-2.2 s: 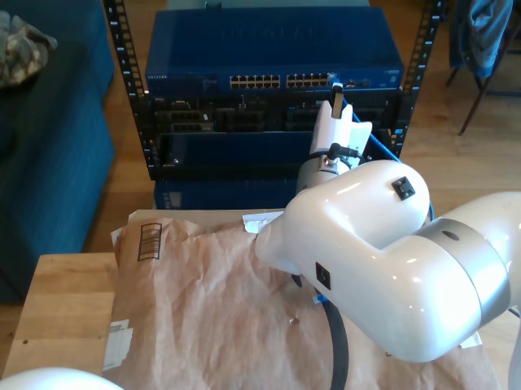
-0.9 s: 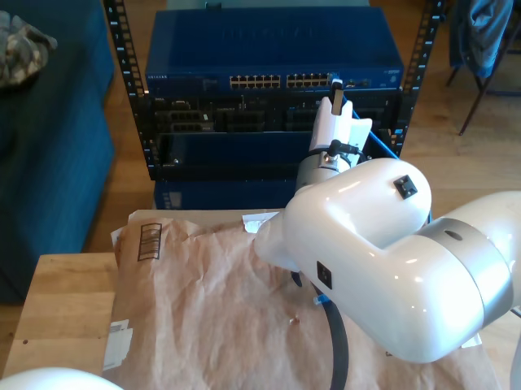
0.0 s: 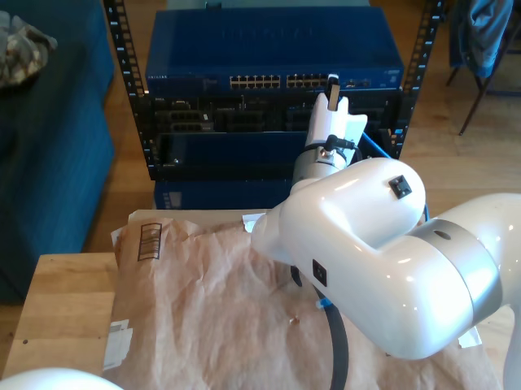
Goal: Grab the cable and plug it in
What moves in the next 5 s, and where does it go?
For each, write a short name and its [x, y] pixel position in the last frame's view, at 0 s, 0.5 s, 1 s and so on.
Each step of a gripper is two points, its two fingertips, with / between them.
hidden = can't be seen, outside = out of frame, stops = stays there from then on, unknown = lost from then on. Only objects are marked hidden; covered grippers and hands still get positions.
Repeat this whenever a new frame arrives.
robot's right gripper: [332, 85]/[331, 89] [341, 87]/[339, 99] [390, 98]/[385, 115] [492, 103]/[487, 133] outside outside outside outside outside outside outside

